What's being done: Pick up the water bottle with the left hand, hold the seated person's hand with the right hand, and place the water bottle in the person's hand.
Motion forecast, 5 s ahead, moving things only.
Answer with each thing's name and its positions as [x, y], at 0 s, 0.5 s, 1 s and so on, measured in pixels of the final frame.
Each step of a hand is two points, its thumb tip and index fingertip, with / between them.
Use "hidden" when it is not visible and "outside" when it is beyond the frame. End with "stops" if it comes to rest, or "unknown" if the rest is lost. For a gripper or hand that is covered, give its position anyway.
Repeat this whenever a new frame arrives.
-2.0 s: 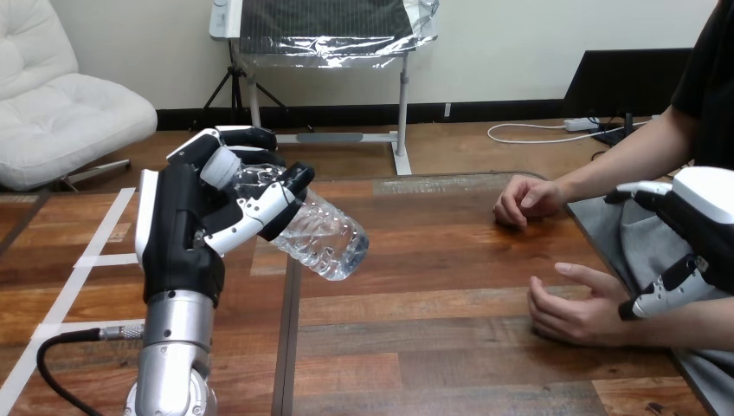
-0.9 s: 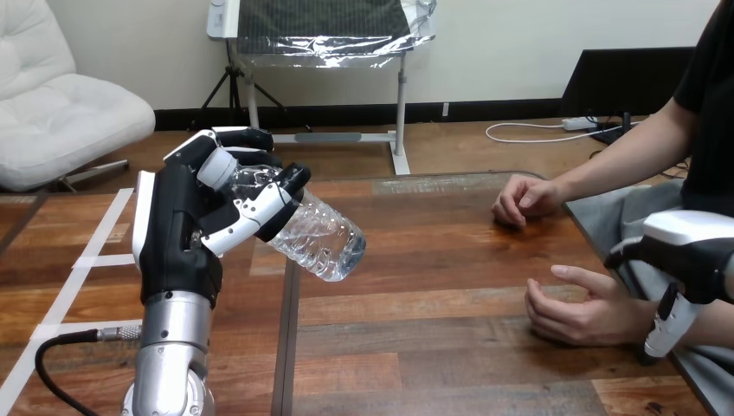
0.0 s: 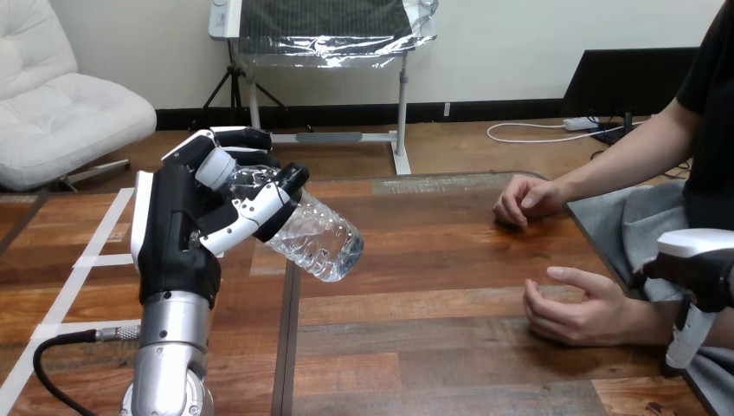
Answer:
clear plastic water bottle: [289, 221] [289, 222] [289, 222] [289, 222] [286, 224] [284, 226] [279, 235] [271, 275] [262, 314] [254, 317] [245, 312]
left robot hand: [304, 171]/[270, 140] [304, 171]/[270, 140] [304, 171]/[270, 140] [304, 171]/[270, 140] [301, 169]/[269, 140] [300, 169]/[268, 141] [297, 167]/[266, 141] [289, 164]/[260, 139] [281, 160]/[254, 137] stops
right robot hand: [667, 372]/[634, 282] [677, 383]/[647, 291] [682, 387]/[651, 296] [684, 383]/[654, 298] [682, 378]/[659, 294] [676, 372]/[660, 289] [673, 368]/[658, 284] [670, 361]/[657, 282] [668, 355]/[655, 279] [661, 350]/[652, 276] [654, 345]/[647, 273]
human hand (nearer, person's left) on the right: [548, 270]/[529, 282] [545, 270]/[526, 280] [545, 272]/[529, 282] [546, 274]/[531, 282] [544, 270]/[532, 278] [544, 262]/[532, 271] [542, 257]/[531, 266] [542, 254]/[532, 261] [541, 251]/[532, 257] [540, 249]/[531, 254] [538, 247]/[530, 251]

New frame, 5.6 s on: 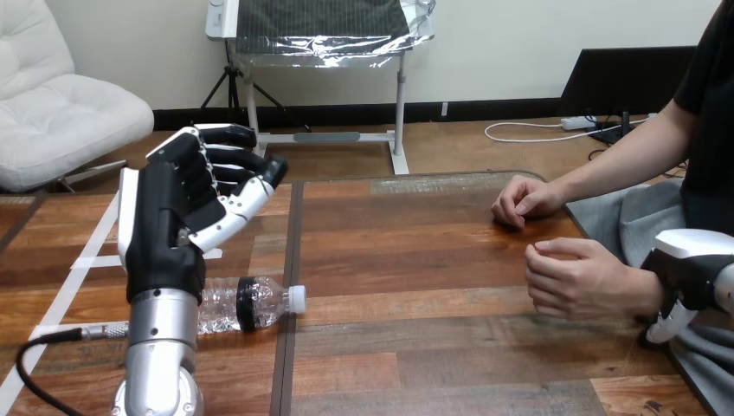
left robot hand: [282, 162]/[255, 138] [298, 203]/[272, 143] [307, 237]/[281, 161] [310, 248]/[286, 170] [312, 246]/[287, 168] [313, 243]/[286, 166] [314, 242]/[286, 166] [314, 244]/[287, 168] [313, 247]/[287, 171] [314, 256]/[290, 179] [300, 276]/[287, 194]
right robot hand: [645, 339]/[642, 269] [627, 322]/[633, 251] [626, 319]/[631, 247] [627, 328]/[628, 247] [628, 336]/[624, 244] [624, 339]/[619, 240] [621, 340]/[614, 241] [618, 340]/[611, 241] [615, 337]/[609, 239] [608, 323]/[605, 226] [587, 298]/[589, 205]
human hand (nearer, person's left) on the right: [536, 245]/[529, 248] [532, 225]/[524, 227] [532, 218]/[525, 220] [535, 225]/[528, 227] [537, 234]/[531, 236] [537, 236]/[531, 238] [536, 237]/[530, 239] [536, 237]/[530, 239] [538, 236]/[532, 238] stops

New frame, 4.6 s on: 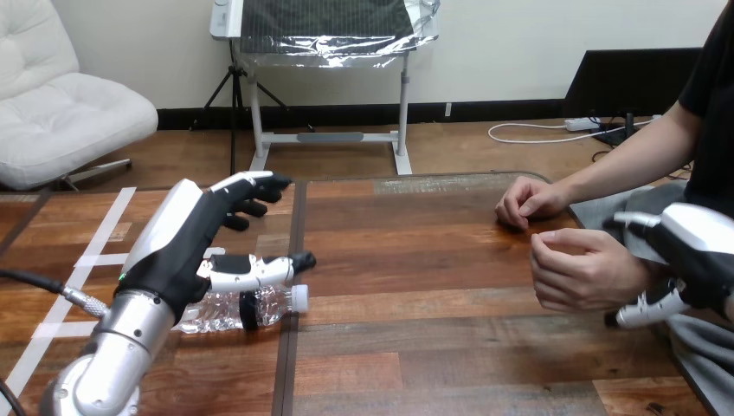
left robot hand: [314, 259]/[291, 180] [297, 281]/[286, 197] [280, 303]/[281, 214] [262, 322]/[274, 229] [244, 329]/[256, 238] [228, 335]/[241, 245] [231, 336]/[240, 249] [237, 339]/[244, 252] [254, 334]/[259, 247] [275, 325]/[275, 239] [277, 327]/[272, 243]
right robot hand: [607, 319]/[604, 223] [583, 293]/[585, 200] [558, 267]/[565, 178] [538, 245]/[548, 159] [532, 241]/[539, 156] [529, 237]/[533, 153] [534, 234]/[541, 151] [534, 235]/[540, 154] [534, 236]/[539, 157] stops

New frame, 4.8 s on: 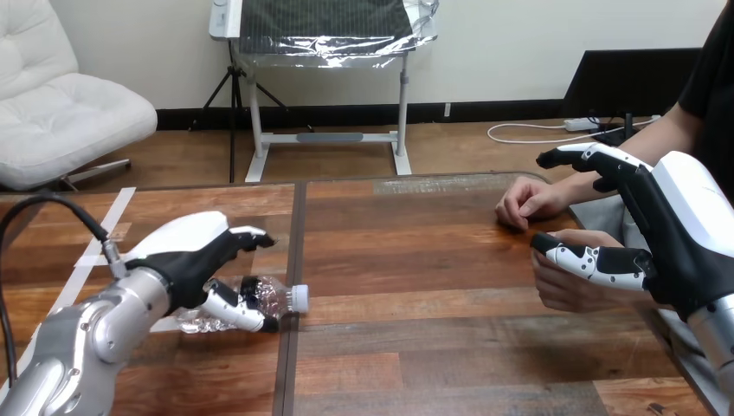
clear plastic water bottle: [239, 303] [237, 303] [236, 303] [235, 302] [235, 302] [235, 309] [236, 318] [233, 326] [233, 325] [236, 322] [243, 315]
left robot hand: [278, 326]/[273, 242] [275, 327]/[270, 244] [272, 328]/[268, 247] [267, 332]/[267, 249] [260, 338]/[263, 254] [263, 353]/[263, 274] [263, 363]/[255, 286] [258, 361]/[250, 291] [248, 354]/[248, 292] [251, 352]/[252, 291] [260, 347]/[259, 287]
right robot hand: [532, 239]/[537, 161] [532, 241]/[536, 163] [533, 243]/[537, 165] [537, 248]/[542, 168] [538, 249]/[542, 171] [537, 252]/[541, 175] [538, 253]/[541, 178] stops

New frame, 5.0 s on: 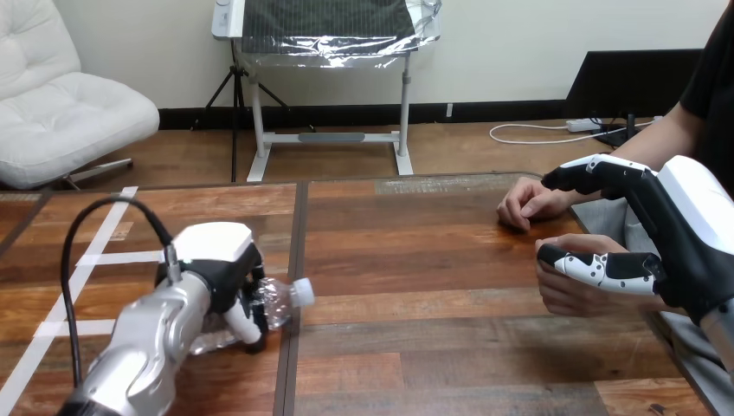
clear plastic water bottle: [243, 315] [254, 310] [264, 305] [267, 281] [265, 243] [262, 228] [259, 229] [259, 231] [259, 234] [265, 234] [266, 233]
left robot hand: [260, 347]/[259, 287] [277, 339]/[272, 277] [294, 332]/[284, 266] [303, 299]/[282, 239] [306, 251]/[271, 199] [307, 230]/[262, 185] [305, 228]/[255, 187] stops
right robot hand: [539, 252]/[542, 182] [541, 252]/[545, 181] [543, 252]/[547, 181] [544, 252]/[549, 180] [545, 252]/[549, 179] [542, 258]/[548, 181] [540, 270]/[546, 187] [568, 301]/[563, 211] [596, 333]/[580, 235] [624, 343]/[603, 245] [652, 369]/[623, 267]
human hand (nearer, person's left) on the right: [542, 240]/[538, 242] [542, 241]/[538, 243] [542, 241]/[538, 243] [542, 242]/[538, 245] [542, 244]/[537, 246] [542, 254]/[535, 257] [541, 269]/[533, 275] [542, 272]/[534, 277] [543, 274]/[535, 279] [545, 278]/[536, 282] [543, 281]/[537, 284]

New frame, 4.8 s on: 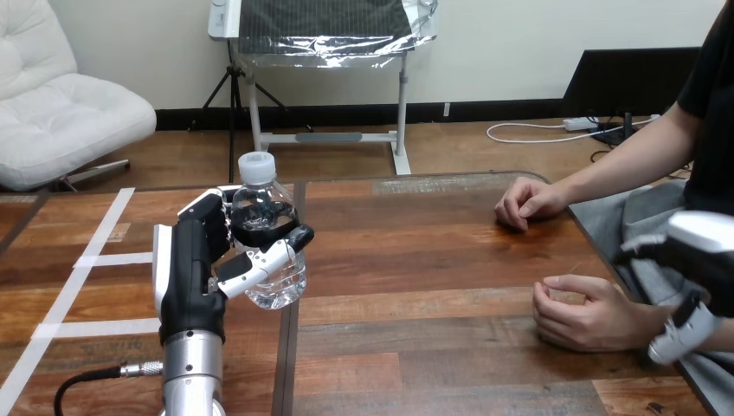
right robot hand: [646, 362]/[616, 259] [662, 379]/[634, 279] [667, 383]/[639, 288] [673, 386]/[643, 295] [675, 383]/[648, 295] [669, 379]/[645, 294] [658, 369]/[638, 294] [648, 358]/[632, 292] [641, 351]/[630, 288] [640, 349]/[631, 284] [639, 348]/[632, 282]
human hand (nearer, person's left) on the right: [545, 280]/[538, 284] [541, 282]/[536, 285] [540, 282]/[534, 285] [539, 283]/[533, 285] [536, 283]/[531, 286] [535, 283]/[530, 285] [534, 283]/[529, 286] [532, 283]/[528, 286] [531, 281]/[526, 284] [529, 277]/[524, 280] [528, 275]/[523, 277]

